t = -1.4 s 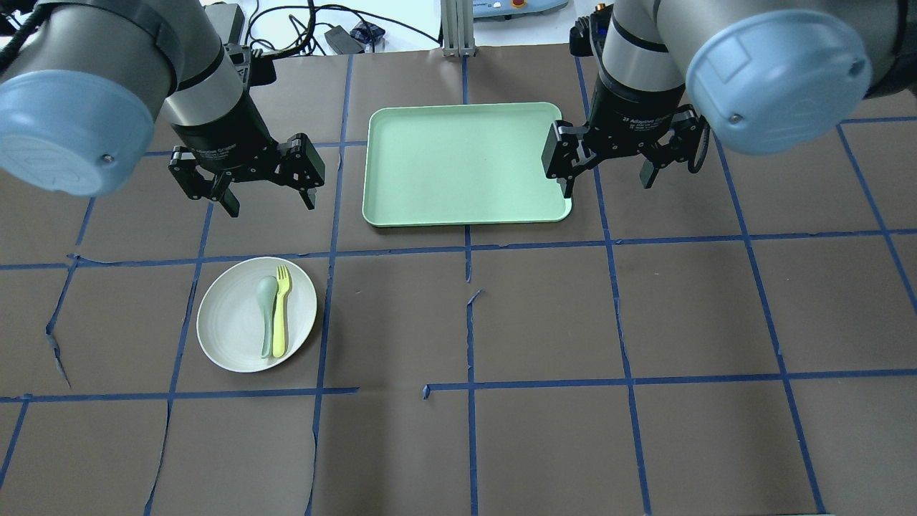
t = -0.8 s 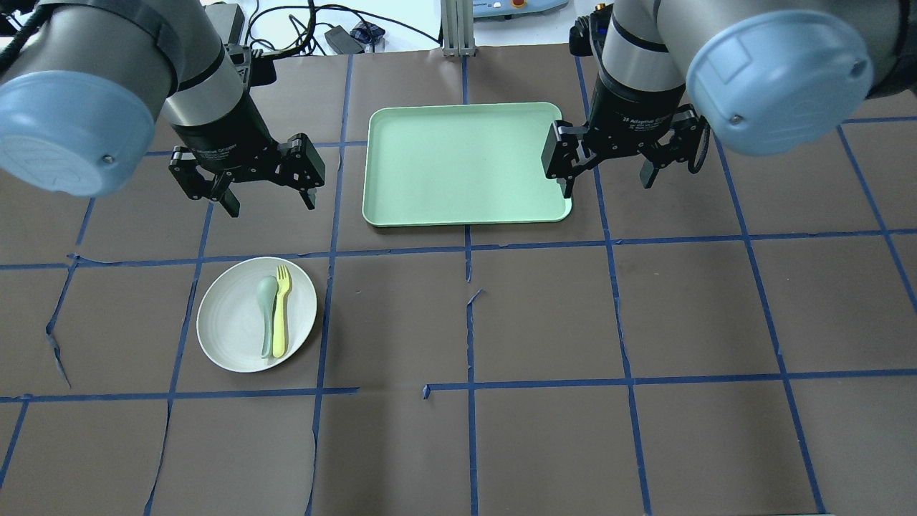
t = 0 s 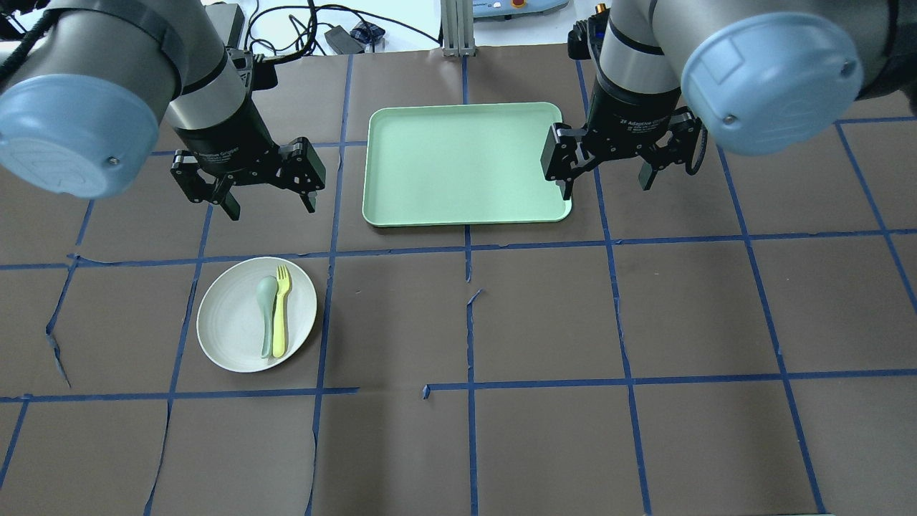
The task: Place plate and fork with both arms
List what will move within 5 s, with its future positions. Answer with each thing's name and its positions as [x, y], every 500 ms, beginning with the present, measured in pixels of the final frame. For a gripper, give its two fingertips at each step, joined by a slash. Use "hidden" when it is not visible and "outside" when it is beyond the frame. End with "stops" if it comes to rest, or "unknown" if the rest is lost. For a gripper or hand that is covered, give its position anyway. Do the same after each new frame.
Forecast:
robot's left gripper: [241, 215]/[310, 207] [238, 208]/[307, 201] [237, 209]/[307, 201] [241, 212]/[311, 204] [236, 215]/[306, 207] [219, 225]/[287, 215] [177, 245]/[241, 233] [154, 287]/[209, 277] [170, 322]/[215, 310] [187, 335]/[226, 323] [204, 338]/[224, 331]
robot's right gripper: [569, 193]/[640, 185] [571, 192]/[643, 184] [572, 195]/[644, 187] [571, 198]/[643, 190] [571, 201]/[642, 192] [570, 201]/[641, 193] [568, 206]/[638, 197] [566, 209]/[634, 201] [564, 213]/[632, 205] stops

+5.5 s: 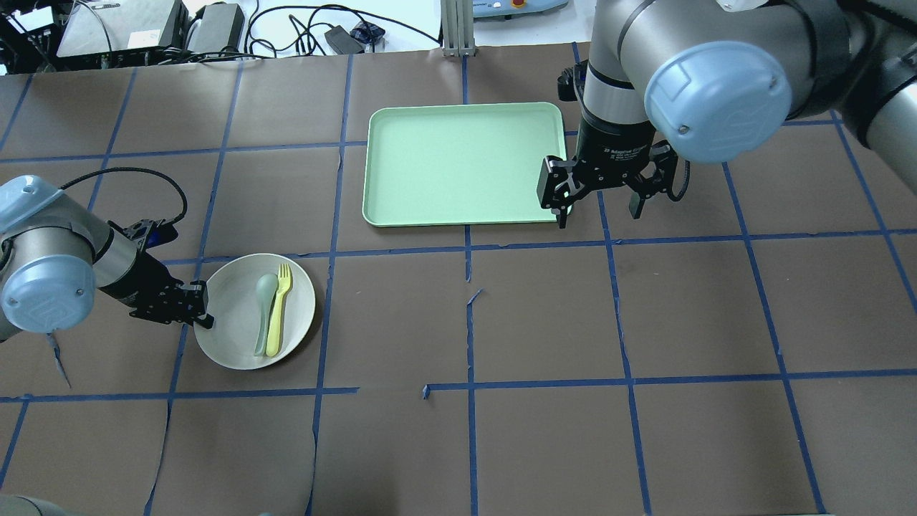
white round plate: [255, 311] [261, 294] [270, 256] [349, 186] [424, 157] [460, 151] [469, 161] stops
yellow plastic fork: [279, 310] [286, 294] [295, 256] [370, 188] [442, 158] [477, 153] [486, 164] stops
pale green spoon: [264, 312] [271, 296] [280, 261] [356, 192] [428, 164] [463, 158] [472, 168] stops
robot's left gripper: [206, 326]/[212, 324] [210, 308]/[213, 307] [217, 274]/[219, 273] [303, 202]/[305, 201] [378, 173]/[380, 172] [412, 166]/[414, 165] [423, 175]/[425, 174] [421, 173]/[428, 170] [376, 158]/[414, 150] [283, 177]/[338, 178] [204, 202]/[271, 205]
robot's right gripper: [565, 222]/[631, 214] [566, 222]/[632, 214] [566, 219]/[633, 211] [567, 217]/[634, 208] [578, 221]/[645, 210] [578, 221]/[645, 210] [577, 221]/[643, 210] [577, 218]/[643, 207] [571, 199]/[637, 189] [551, 178]/[614, 173] [528, 158]/[585, 158]

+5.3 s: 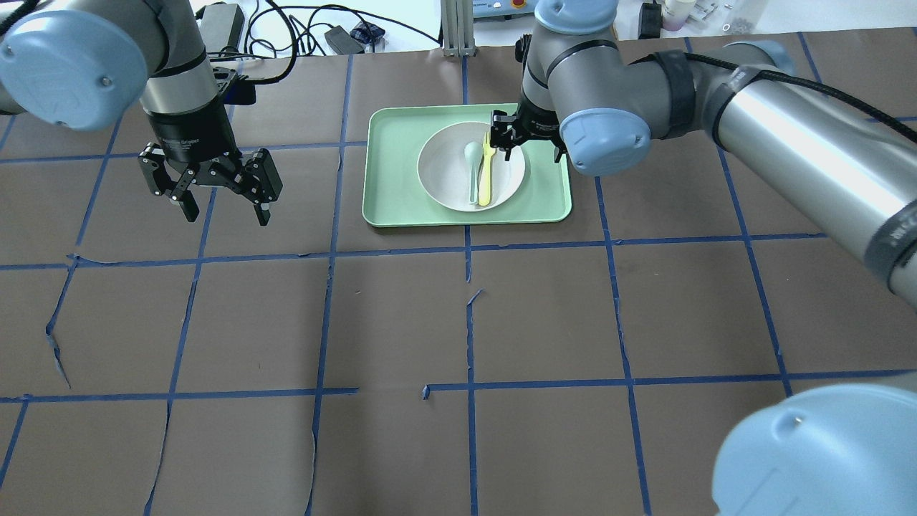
yellow plastic fork: [487, 168] [487, 168] [487, 168] [487, 168] [487, 168] [487, 168] [489, 166] [502, 156] [515, 145] [532, 149] [544, 158]
robot's left gripper: [198, 218]/[264, 221] [207, 234]/[270, 236] [212, 240]/[275, 242] [217, 242]/[278, 245] [217, 242]/[278, 244] [215, 239]/[276, 242] [214, 239]/[275, 241] [212, 239]/[273, 241] stops
robot's right gripper: [510, 153]/[559, 155] [489, 147]/[523, 150] [485, 158]/[510, 161] [481, 163]/[505, 167] [481, 168]/[507, 171] [482, 170]/[506, 173] [484, 171]/[505, 172] [493, 173]/[497, 173] [504, 148]/[508, 149] [533, 146]/[537, 146] [544, 166]/[548, 166]

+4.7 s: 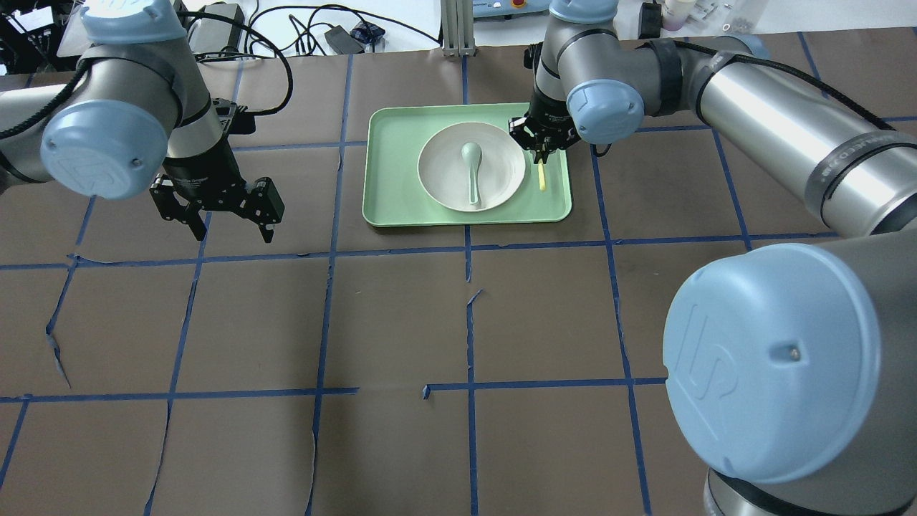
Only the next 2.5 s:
robot's left gripper: [206, 237]/[268, 238] [207, 238]/[269, 239] [209, 238]/[270, 239] [210, 234]/[272, 235] [218, 226]/[283, 225] [235, 219]/[304, 216]
robot's right gripper: [539, 158]/[543, 158] [544, 166]/[548, 166] [540, 170]/[544, 170] [536, 158]/[572, 156] [569, 153]/[627, 148] [604, 162]/[676, 154]

